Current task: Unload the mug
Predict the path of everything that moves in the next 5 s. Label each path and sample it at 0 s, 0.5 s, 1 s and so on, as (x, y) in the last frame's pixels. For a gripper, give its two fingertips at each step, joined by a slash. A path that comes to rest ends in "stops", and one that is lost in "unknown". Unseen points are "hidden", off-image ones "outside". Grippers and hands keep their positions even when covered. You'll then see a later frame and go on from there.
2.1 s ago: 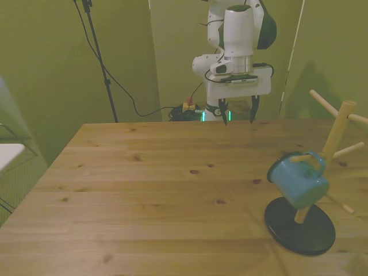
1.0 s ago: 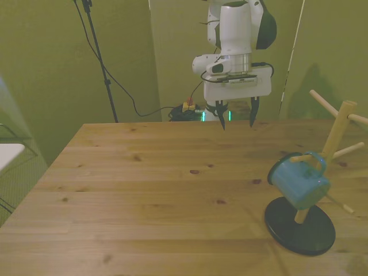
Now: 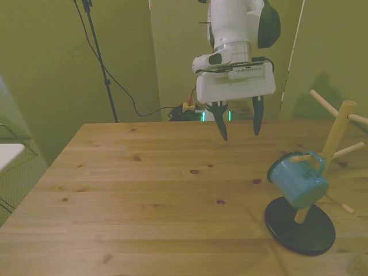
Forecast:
blue mug: (298, 179) (299, 179) (299, 179) (299, 179) (299, 179) (299, 179) (297, 180) (291, 182) (285, 184) (282, 184) (285, 182)
wooden mug tree with black base: (317, 178) (317, 178) (317, 178) (317, 178) (317, 178) (317, 178) (314, 178) (305, 177) (297, 175) stops
gripper: (228, 138)/(256, 133) (238, 138)/(269, 132) (242, 139)/(274, 132) (243, 157)/(277, 150) (248, 172)/(280, 163) (258, 193)/(286, 178) (271, 222)/(292, 201) (272, 226)/(291, 204) (272, 220)/(284, 207) (274, 211)/(277, 207) (275, 208)/(276, 207)

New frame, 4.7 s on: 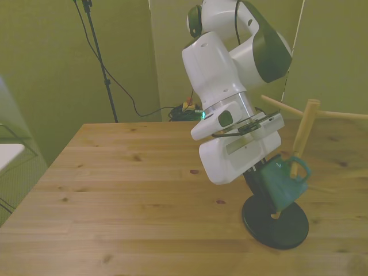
blue mug: (281, 183) (287, 181) (289, 174) (281, 162) (266, 162) (252, 162) (233, 164) (213, 172) (210, 176) (206, 173) (198, 172)
gripper: (274, 209)/(275, 208) (278, 207)/(279, 206) (278, 196)/(279, 195) (271, 182)/(271, 182) (265, 182)/(265, 182) (250, 181)/(250, 181) (221, 186)/(221, 186) (193, 192)/(193, 192) (198, 193)/(198, 193) (192, 186)/(192, 186) (182, 181)/(182, 181)

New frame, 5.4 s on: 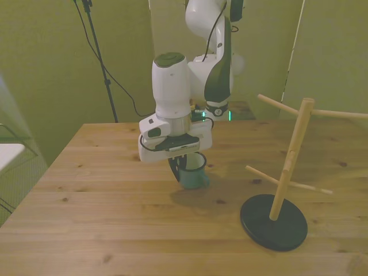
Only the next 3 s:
gripper: (180, 178)/(180, 178) (179, 178)/(180, 178) (173, 179)/(185, 176) (168, 179)/(190, 174) (166, 173)/(193, 167) (172, 158)/(198, 150) (178, 153)/(200, 144)

